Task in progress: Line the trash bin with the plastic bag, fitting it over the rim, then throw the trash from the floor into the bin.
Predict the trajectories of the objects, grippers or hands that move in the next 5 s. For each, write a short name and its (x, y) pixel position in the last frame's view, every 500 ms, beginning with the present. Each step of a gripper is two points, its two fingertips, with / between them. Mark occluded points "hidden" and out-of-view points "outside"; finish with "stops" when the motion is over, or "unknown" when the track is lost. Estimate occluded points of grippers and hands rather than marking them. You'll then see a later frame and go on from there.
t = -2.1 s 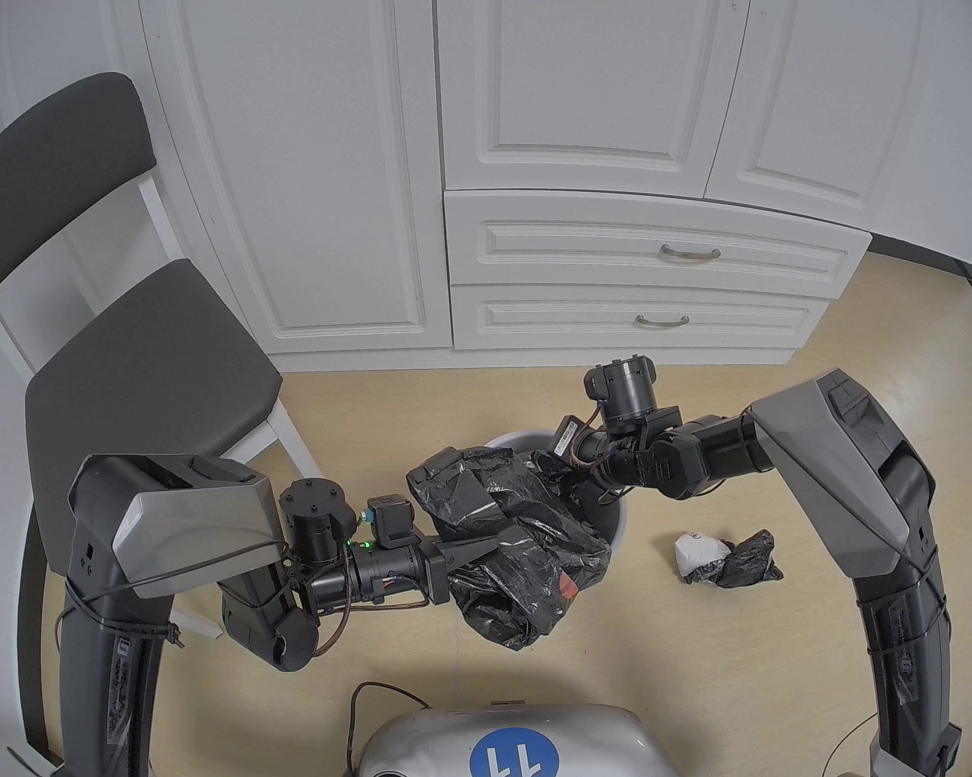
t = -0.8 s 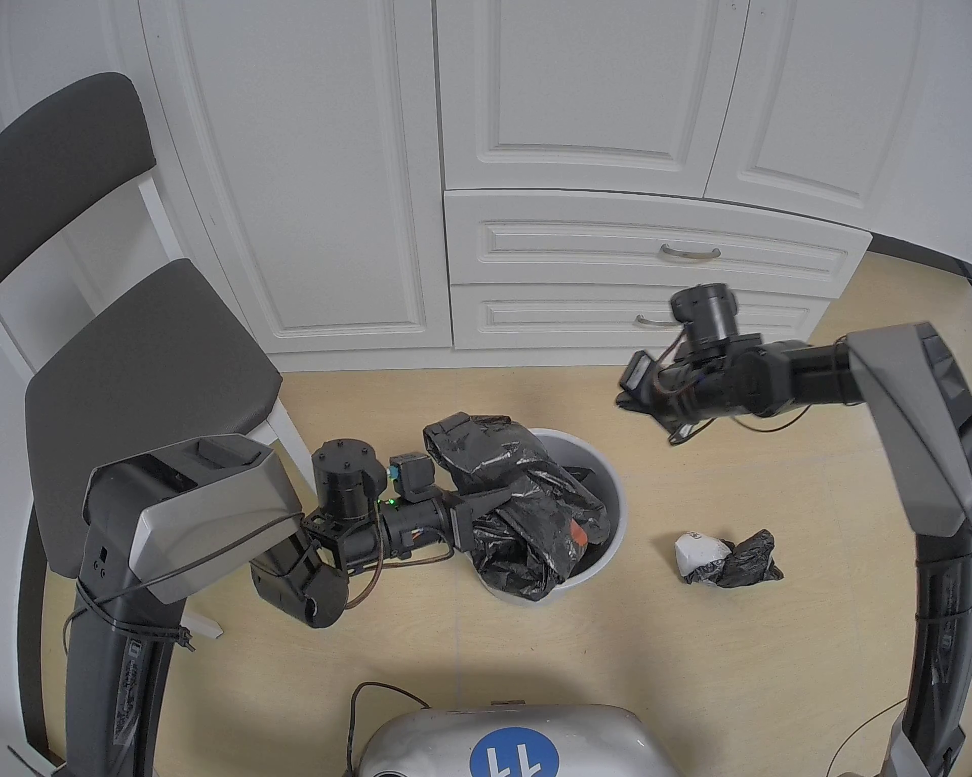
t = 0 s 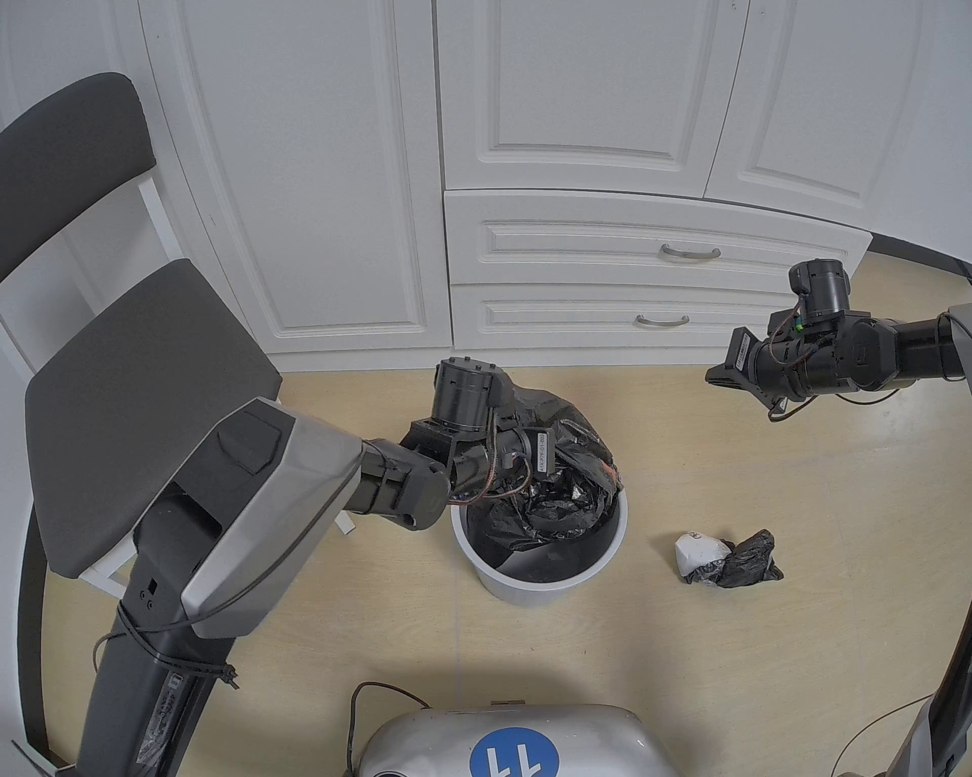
black plastic bag: (541, 474) (527, 488) (522, 505) (521, 521) (508, 526) stops
light grey trash bin: (539, 517) (539, 517) (539, 517) (528, 521) (510, 525) stops
robot's left gripper: (542, 437)/(546, 438) (509, 501)/(513, 502) (523, 470)/(527, 472) (529, 502)/(541, 508) (489, 495)/(556, 521) (465, 506)/(536, 535) (453, 484)/(523, 513) (414, 475)/(483, 502) (367, 471)/(434, 494) (349, 461)/(414, 481) (355, 465)/(420, 485)
robot's right gripper: (707, 378)/(710, 380) (704, 406)/(706, 407) (688, 448)/(691, 448) (661, 490)/(664, 490) (667, 487)/(670, 486) (649, 484)/(653, 484) (578, 530)/(581, 528) (545, 527)/(549, 526) (512, 479)/(515, 478) (513, 470)/(516, 469) (533, 460)/(537, 460)

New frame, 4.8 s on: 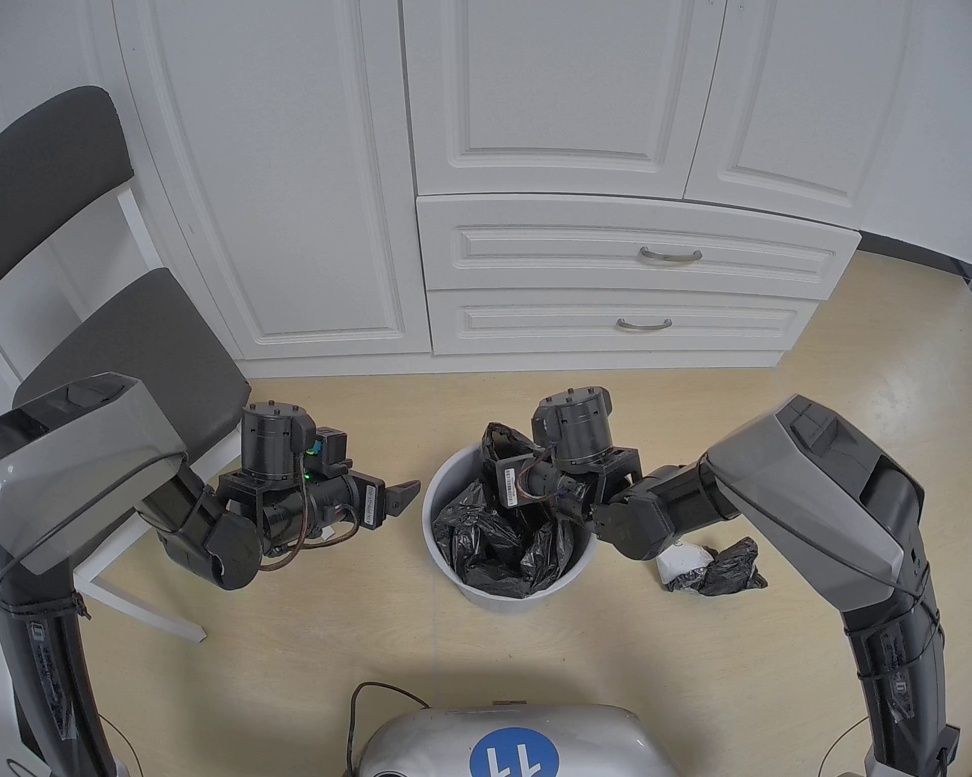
robot's left gripper: (351, 464)/(416, 484) (356, 466)/(421, 486) (355, 466)/(420, 486) (354, 465)/(419, 486) (356, 468)/(421, 488) (385, 491)/(442, 528) (406, 500)/(460, 540) (425, 492)/(456, 507) (425, 493)/(429, 494) (402, 494)/(406, 495) (383, 504)/(386, 505)
robot's right gripper: (517, 460)/(520, 460) (525, 467)/(529, 467) (505, 460)/(509, 459) (501, 468)/(572, 443) (545, 463)/(549, 462) (584, 458)/(588, 457) (590, 459)/(593, 459) (591, 461)/(594, 461) (616, 488)/(619, 489) (645, 512)/(648, 513) (663, 556)/(667, 557)

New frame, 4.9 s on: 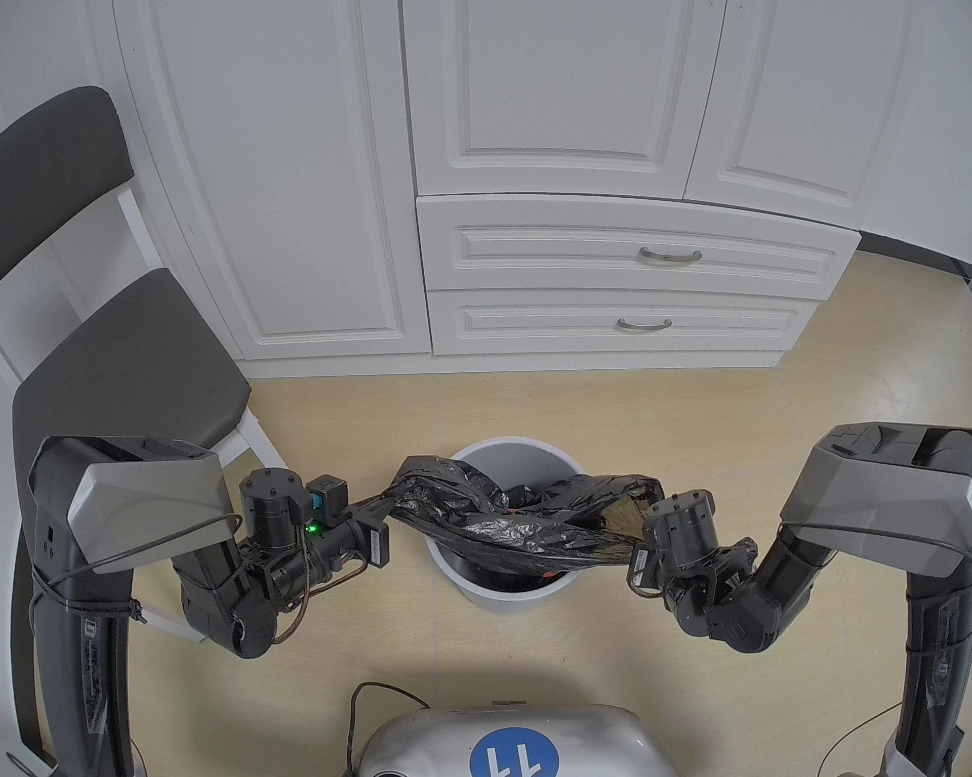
black plastic bag: (521, 519) (523, 543) (525, 549) (522, 560) (522, 567) (531, 562) (534, 558) (529, 557) (527, 548) (528, 532) (528, 516)
robot's left gripper: (387, 498)/(390, 499) (382, 540)/(385, 541) (380, 543)/(384, 545) (381, 557)/(385, 559) (389, 560)/(392, 562) (399, 534)/(402, 535) (410, 504)/(414, 505) (359, 494)/(419, 510) (351, 492)/(417, 510) (351, 484)/(417, 503) (354, 474)/(421, 493)
robot's right gripper: (662, 546)/(665, 547) (659, 594)/(663, 594) (669, 617)/(672, 616) (664, 629)/(668, 628) (649, 628)/(659, 626) (644, 652)/(716, 625) (604, 552)/(676, 504) (541, 533)/(600, 481) (528, 554)/(578, 510) (546, 475)/(549, 473) (549, 414)/(553, 413)

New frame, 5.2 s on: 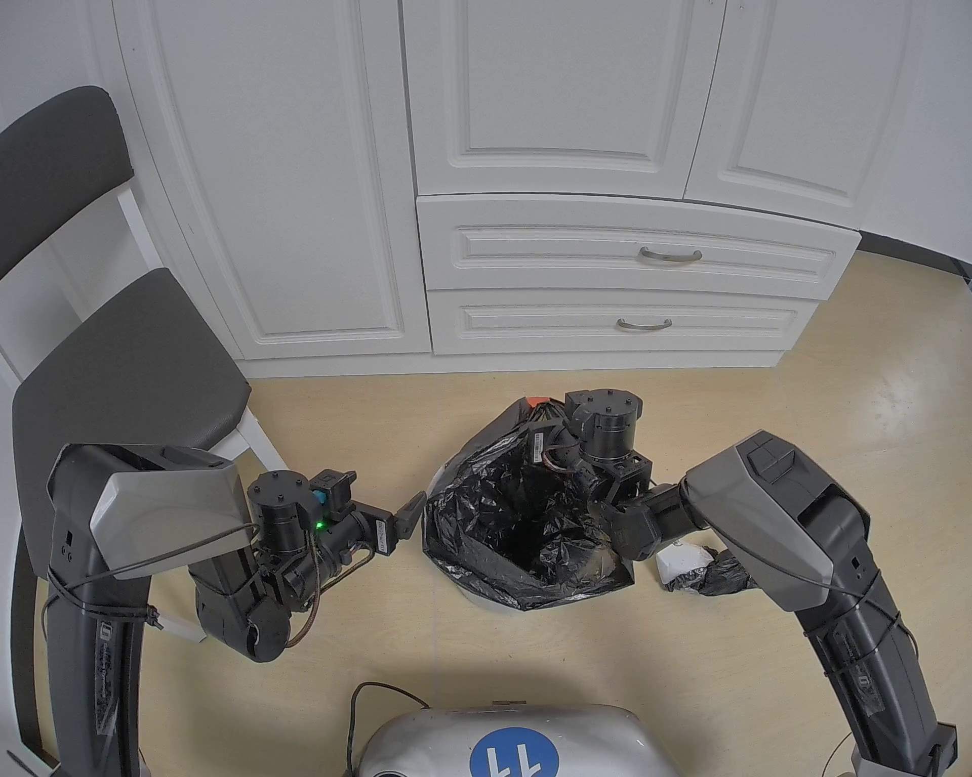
black plastic bag: (528, 510) (525, 507) (525, 508) (525, 508) (527, 508) (528, 508) (525, 506) (521, 504) (516, 507) (515, 515) (513, 525)
robot's left gripper: (355, 476)/(421, 494) (367, 479)/(437, 501) (395, 475)/(463, 497) (391, 454)/(456, 466) (395, 462)/(460, 476) (413, 469)/(476, 488) (396, 462)/(456, 476) (383, 453)/(443, 461) (375, 451)/(433, 456) (369, 468)/(426, 472) (370, 480)/(427, 484)
robot's right gripper: (550, 406)/(553, 406) (524, 418)/(589, 411) (561, 428)/(629, 420) (557, 483)/(624, 468) (587, 463)/(652, 452) (588, 450)/(653, 441) (588, 444)/(652, 436) (585, 431)/(647, 429) (583, 431)/(644, 432) (583, 443)/(642, 444) (583, 466)/(641, 464)

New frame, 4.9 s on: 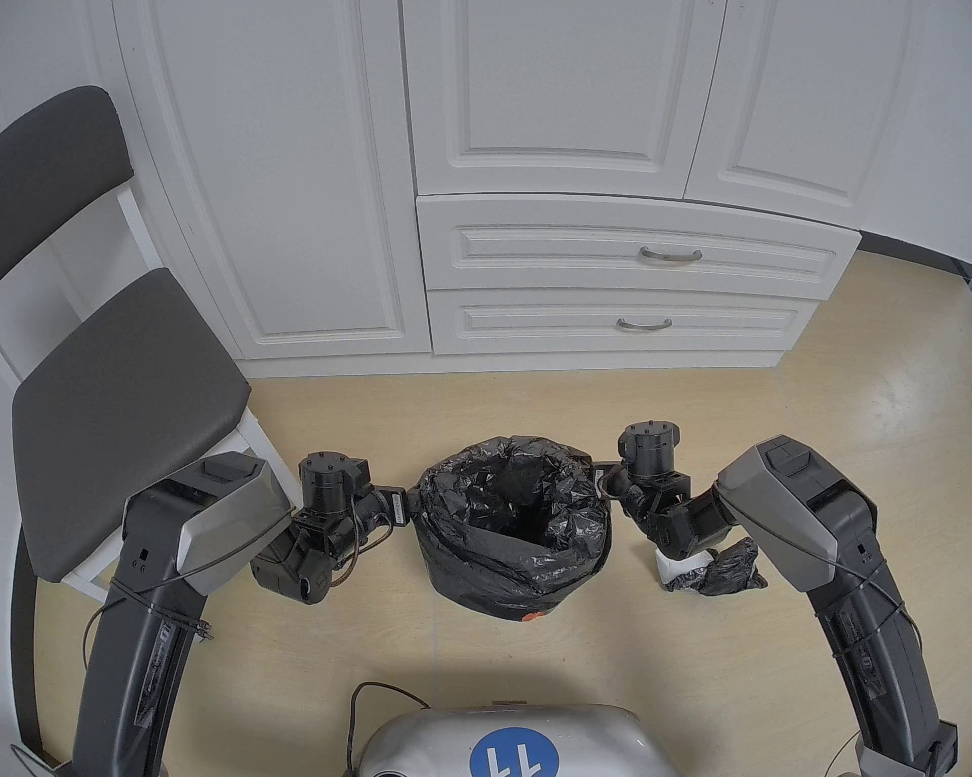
robot's left gripper: (370, 478)/(427, 482) (370, 480)/(427, 483) (352, 463)/(413, 472) (358, 454)/(421, 468) (358, 454)/(422, 471) (366, 484)/(427, 513) (379, 517)/(437, 547) (379, 540)/(435, 569) (377, 520)/(434, 548) (352, 524)/(407, 555) (361, 533)/(414, 562)
robot's right gripper: (584, 463)/(641, 461) (583, 468)/(641, 467) (597, 449)/(660, 444) (530, 479)/(599, 467) (472, 566)/(544, 539) (481, 543)/(553, 519) (518, 478)/(594, 460) (520, 476)/(596, 457) (521, 472)/(598, 454) (525, 478)/(603, 456) (516, 498)/(592, 473)

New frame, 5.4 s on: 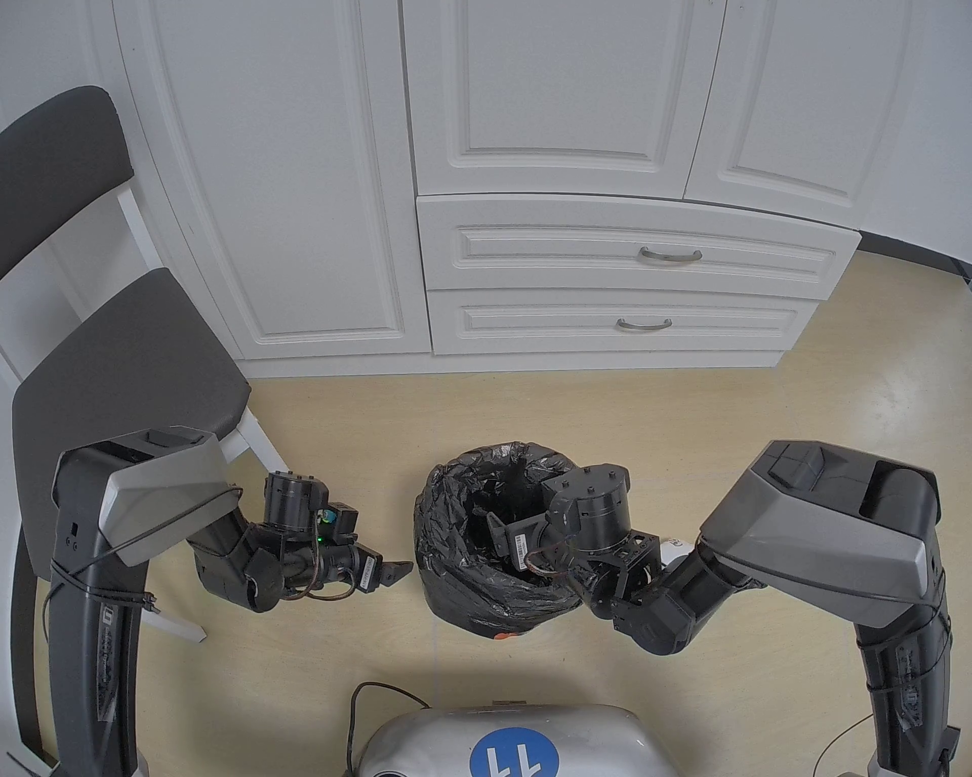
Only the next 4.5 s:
robot's left gripper: (356, 536)/(410, 563) (385, 525)/(433, 566) (393, 530)/(443, 566) (420, 537)/(428, 542) (417, 533)/(420, 534) (408, 536)/(411, 537) (409, 560)/(412, 561) (417, 528)/(420, 530) stops
robot's right gripper: (494, 515)/(568, 492) (511, 492)/(587, 470) (516, 486)/(593, 464) (517, 481)/(594, 459) (518, 479)/(596, 457) (520, 486)/(598, 462) (540, 485)/(616, 460) (582, 483)/(651, 459) (609, 516)/(668, 492) (596, 516)/(654, 498)

